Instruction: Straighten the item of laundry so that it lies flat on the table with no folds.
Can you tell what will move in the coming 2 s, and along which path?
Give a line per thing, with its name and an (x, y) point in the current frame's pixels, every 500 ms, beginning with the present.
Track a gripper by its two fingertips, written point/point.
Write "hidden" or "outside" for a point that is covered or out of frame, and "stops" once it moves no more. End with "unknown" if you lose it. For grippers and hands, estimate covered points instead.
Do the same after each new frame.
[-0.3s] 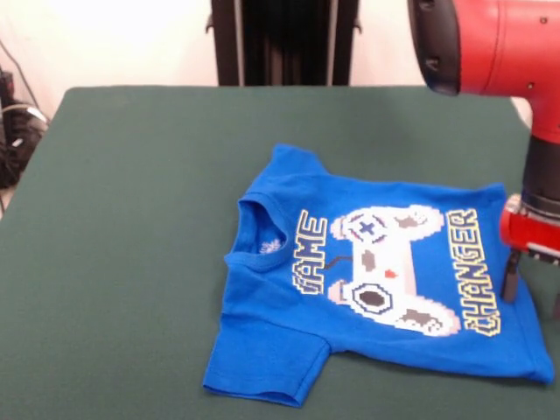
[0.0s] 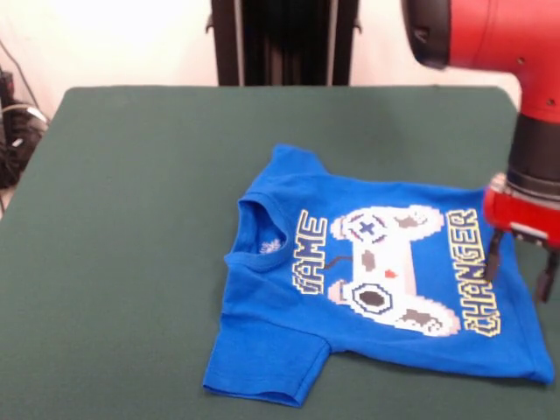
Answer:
gripper: (539, 302)/(500, 285) (441, 272)/(403, 254) (391, 242)/(352, 224) (360, 229)/(321, 211) (282, 250)/(246, 231)

